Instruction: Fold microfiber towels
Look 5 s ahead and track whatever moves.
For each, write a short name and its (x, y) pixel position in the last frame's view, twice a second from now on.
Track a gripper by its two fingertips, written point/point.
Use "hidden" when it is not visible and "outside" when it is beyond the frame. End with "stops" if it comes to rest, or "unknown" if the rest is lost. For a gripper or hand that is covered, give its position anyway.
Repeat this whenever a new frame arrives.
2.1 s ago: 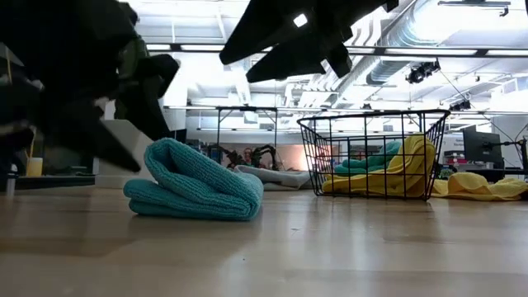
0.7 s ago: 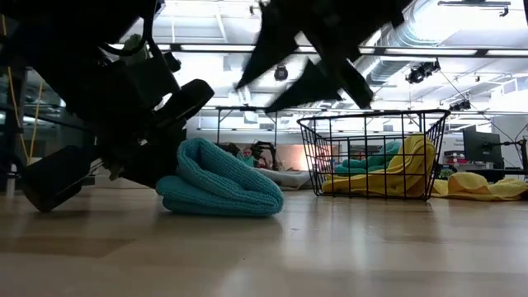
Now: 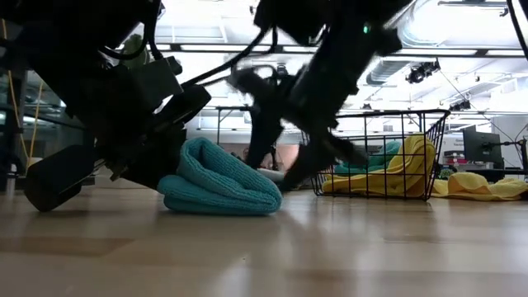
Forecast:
teal microfiber towel: (218, 183) (223, 182) (240, 181) (288, 145) (344, 115) (350, 112) (357, 112) (368, 111) (361, 135) (357, 152) (359, 160)
robot's left gripper: (190, 196)/(189, 196) (191, 196)/(191, 196) (206, 155)/(187, 173) (132, 18)/(88, 12) outside outside stops
robot's right gripper: (244, 175)/(273, 191) (228, 192)/(257, 209) (248, 203)/(249, 203) (280, 135)/(280, 135) (351, 95)/(351, 95) (345, 99)/(345, 99) (348, 93)/(348, 93) (365, 109)/(365, 109) (359, 144)/(359, 144) (355, 145)/(355, 145) (348, 159)/(349, 158)

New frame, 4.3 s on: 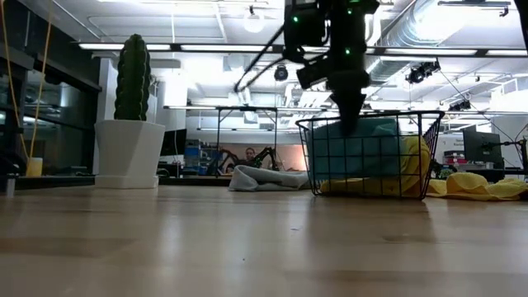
teal microfiber towel: (356, 149) (358, 157) (360, 165) (361, 169) stops
gray microfiber towel: (271, 179) (271, 179) (271, 179) (271, 179) (271, 179) (271, 179) (271, 179) (271, 179) (269, 180) (230, 175) (171, 169)
robot's left gripper: outside outside outside outside outside (225, 124)/(229, 124) (238, 153)/(251, 151) (228, 162)/(241, 164) (230, 170)/(235, 171) (193, 161)/(193, 161) (116, 124)/(116, 124)
robot's right gripper: (346, 137)/(346, 137) (359, 160)/(359, 160) (355, 154)/(360, 148) (325, 89)/(336, 87) outside/(283, 4) outside outside outside outside outside outside

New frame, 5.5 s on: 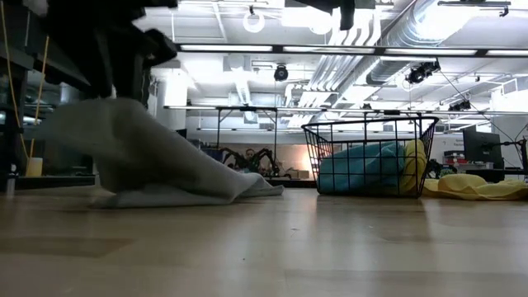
gray microfiber towel: (147, 160) (132, 176) (129, 179) (134, 167) (148, 137) (124, 139) (134, 183) (134, 187) (136, 180) (147, 141) (159, 102)
robot's left gripper: (129, 96)/(111, 90) (35, 114)/outside (25, 179)/outside (44, 194)/(13, 189) (69, 49)/(67, 46) outside (137, 122)/(137, 122) (132, 129)/(132, 129) (137, 123)/(137, 123) (138, 115)/(138, 115) (130, 16)/(130, 16)
robot's right gripper: outside outside outside outside outside outside/(272, 7) (210, 83)/(220, 105) (66, 156)/(102, 159) (54, 227)/(89, 209) (89, 253)/(91, 251) outside

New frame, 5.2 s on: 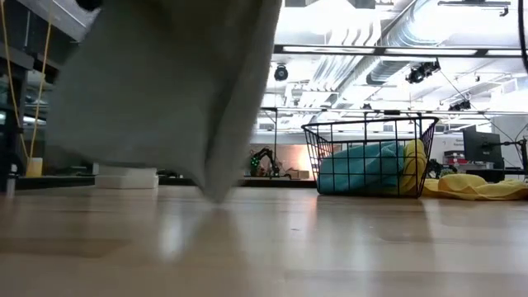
gray microfiber towel: (163, 87) (190, 85) (221, 117) (205, 131) (191, 143) (193, 162) (219, 188) (219, 188) (217, 185) (212, 179) (216, 177)
robot's left gripper: outside outside (133, 45)/(133, 45) (61, 71)/(61, 71) outside outside outside outside outside outside outside
robot's right gripper: outside (290, 10)/(290, 10) (289, 19)/(289, 19) (297, 76)/(297, 76) (322, 70)/(322, 70) (360, 104)/(360, 104) (369, 107)/(369, 107) (366, 107)/(366, 107) (364, 106)/(364, 106) (363, 106)/(363, 106) (382, 80)/(382, 80)

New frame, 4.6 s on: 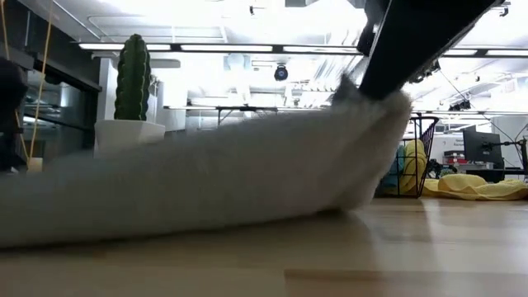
gray microfiber towel: (211, 177) (217, 177) (223, 176) (229, 188) (231, 192) (229, 192) (229, 196) stops
robot's left gripper: outside outside (118, 125)/(118, 125) (145, 158)/(145, 158) (163, 153)/(163, 153) (165, 151)/(165, 151) (166, 143)/(162, 150) (128, 131)/(109, 130) (114, 175)/(89, 178) (103, 200)/(78, 206) (110, 197)/(87, 203)
robot's right gripper: (369, 102)/(369, 102) (381, 100)/(381, 100) (338, 125)/(338, 125) (333, 141)/(333, 141) (343, 185)/(343, 185) (335, 184)/(335, 184) (324, 173)/(338, 167) (347, 160)/(361, 153) (351, 157)/(366, 153) (345, 177)/(346, 168) (350, 208)/(342, 194)

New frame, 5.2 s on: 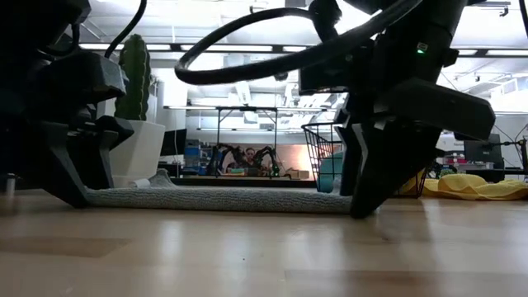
gray microfiber towel: (227, 198) (211, 199) (195, 199) (186, 199) (187, 198) (195, 193) (199, 191) (202, 189) (195, 181) (185, 173) (174, 175)
robot's left gripper: (109, 197)/(86, 203) (89, 203)/(68, 207) outside (21, 124)/(20, 123) (44, 194)/outside (25, 208)/(0, 213) outside outside outside (40, 131)/(40, 131) (62, 131)/(62, 131)
robot's right gripper: (365, 237)/(353, 219) (371, 233)/(370, 231) (371, 199)/(370, 199) (345, 169)/(345, 169) (340, 165)/(340, 165) (339, 163)/(339, 163) (367, 166)/(367, 166) (412, 183)/(412, 184) (452, 200)/(452, 200) (383, 186)/(383, 186) (334, 162)/(334, 162)

